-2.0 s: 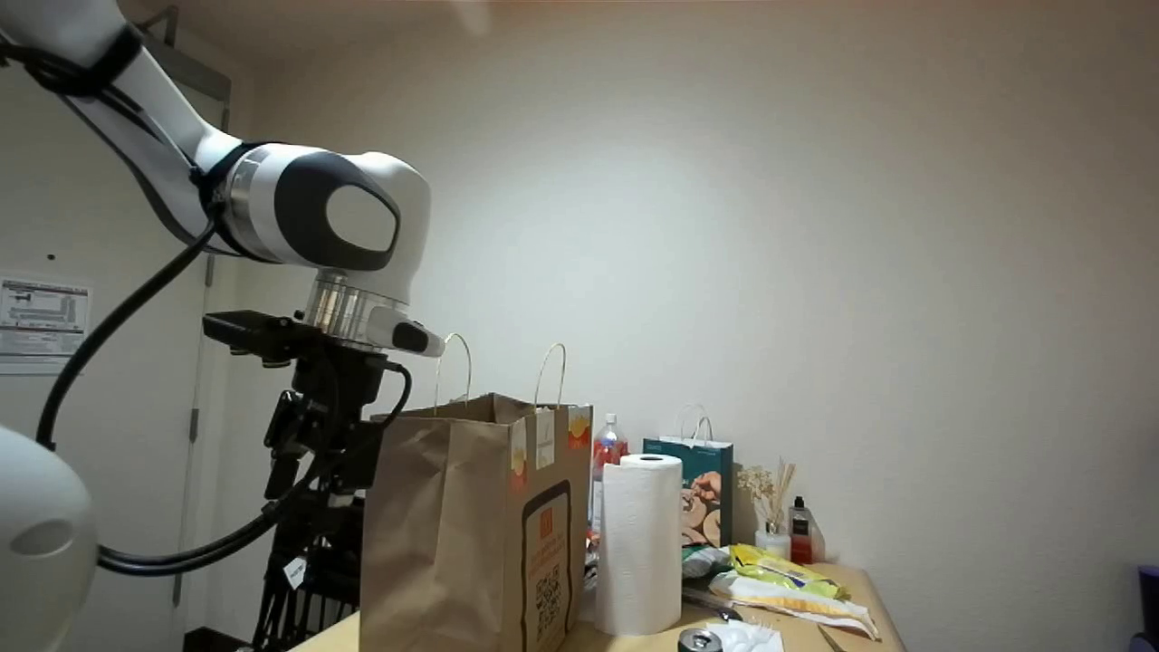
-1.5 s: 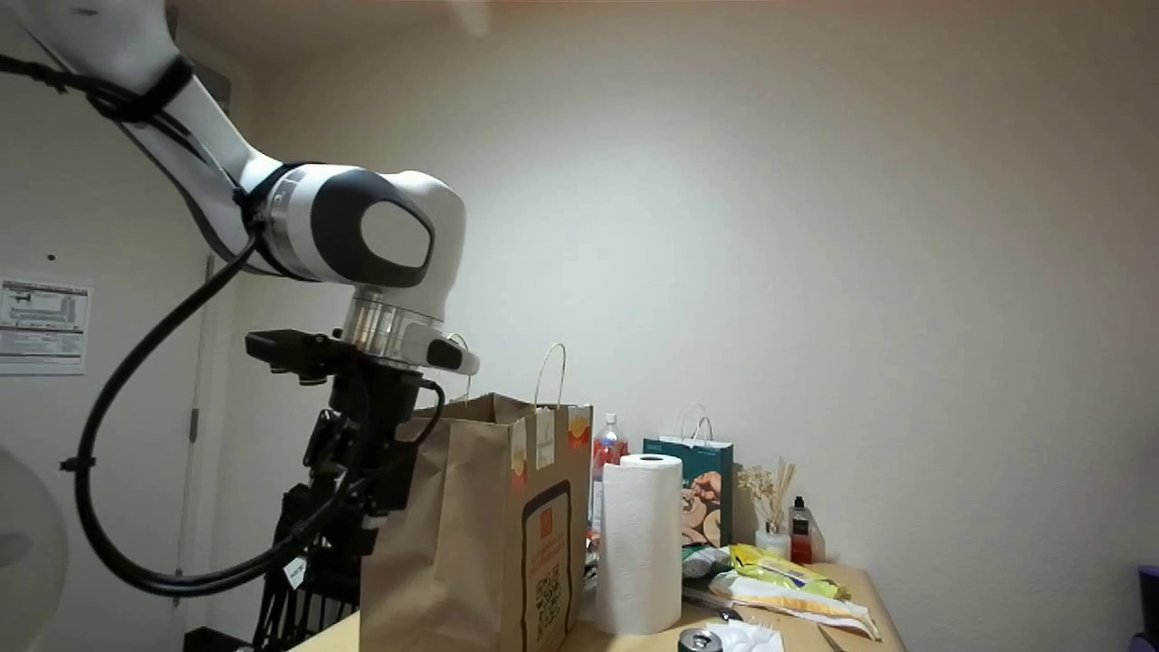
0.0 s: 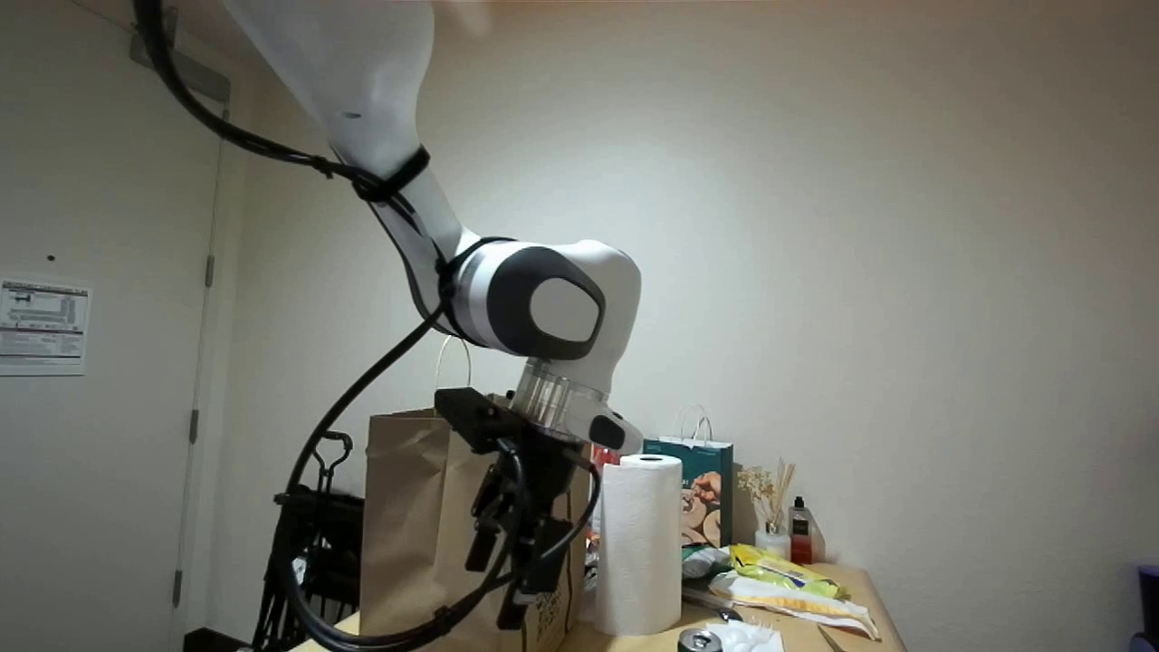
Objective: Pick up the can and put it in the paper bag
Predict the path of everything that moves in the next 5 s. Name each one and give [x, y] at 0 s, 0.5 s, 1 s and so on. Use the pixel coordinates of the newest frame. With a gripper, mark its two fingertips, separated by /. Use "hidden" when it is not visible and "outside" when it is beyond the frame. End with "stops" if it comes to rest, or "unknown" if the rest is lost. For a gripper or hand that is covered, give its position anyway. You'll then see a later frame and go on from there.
gripper: [505, 625]/[475, 573] [562, 639]/[528, 587] [575, 638]/[540, 587] [643, 634]/[604, 587] [659, 627]/[617, 584] [681, 633]/[621, 596] [702, 645]/[638, 612] [699, 644]/[637, 611] [724, 650]/[663, 619] [732, 646]/[673, 615] outside/[680, 643]

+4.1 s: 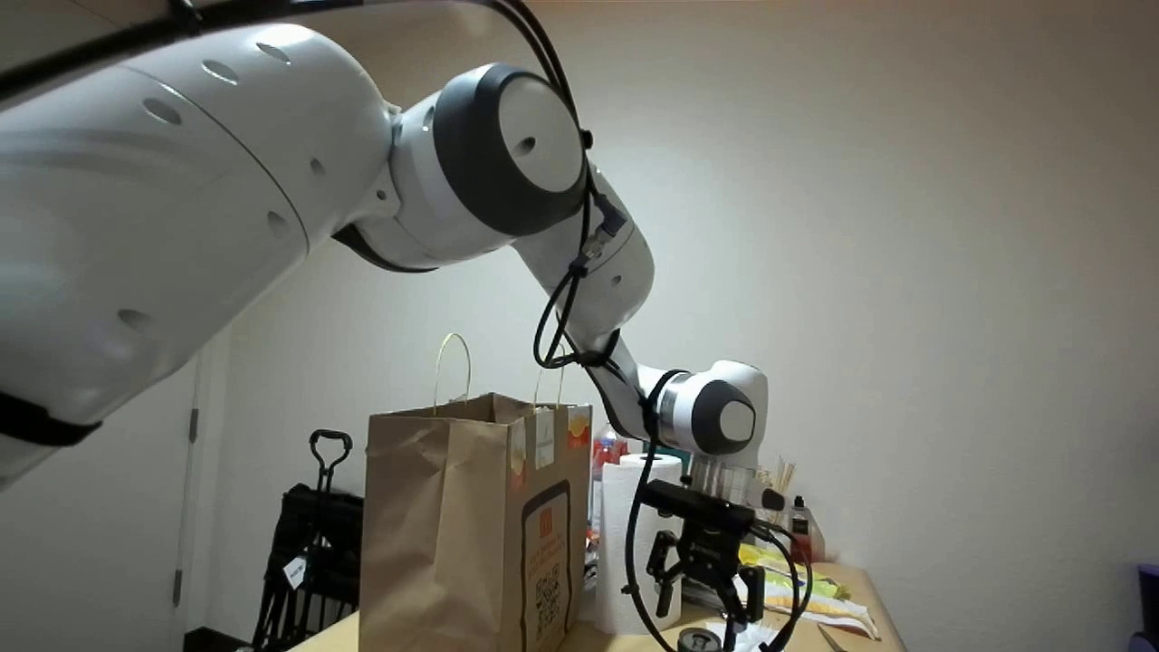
gripper: [726, 650]/[665, 619] [733, 648]/[674, 617] outside/[681, 645] outside/[671, 643] outside/[666, 646] outside outside outside outside/[664, 647] stops

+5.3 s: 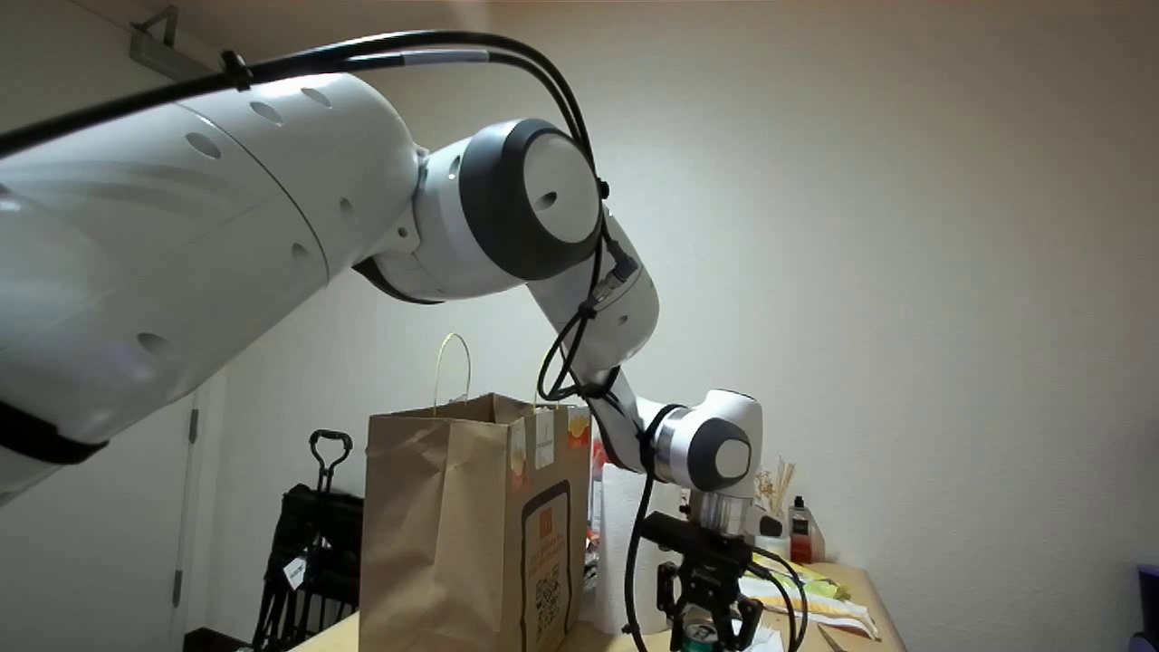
green soda can: [699, 643] [699, 640] [698, 619] [697, 597] [690, 568] [678, 519] [662, 490] [643, 473] [628, 444] [616, 434] [563, 386]
gripper: outside/[677, 650] outside [714, 650]/[681, 633] [711, 601]/[679, 587] [708, 602]/[676, 587] [691, 524]/[659, 517] [686, 503]/[654, 499] [663, 480]/[630, 476] [640, 439]/[608, 437] [636, 440]/[604, 437] [574, 377]/[539, 375]

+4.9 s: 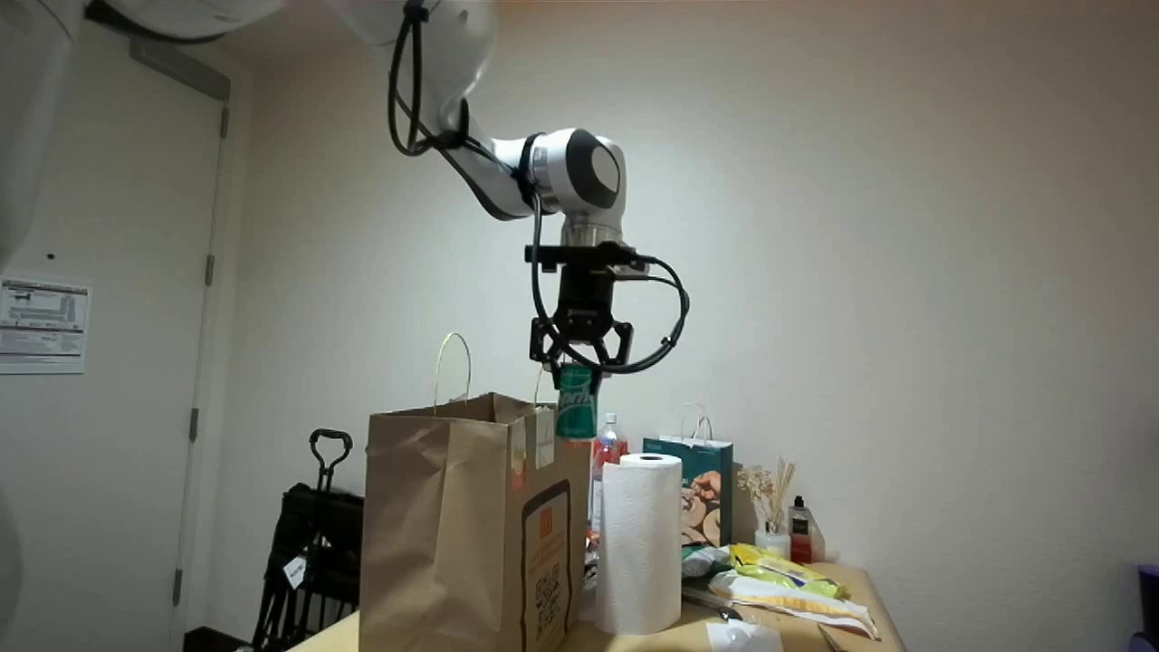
green soda can: [576, 400] [528, 346] [502, 333] [478, 323] [486, 347] [499, 378] [499, 404] [505, 428] [507, 435] hidden hidden
gripper: [593, 397]/[559, 395] [543, 336]/[506, 335] [532, 329]/[496, 329] [490, 312]/[456, 312] [507, 349]/[475, 348] [517, 370]/[485, 369] [516, 403]/[485, 402] [520, 427]/[490, 427] [531, 436]/[491, 436] [539, 432]/[484, 431] [537, 388]/[482, 388]

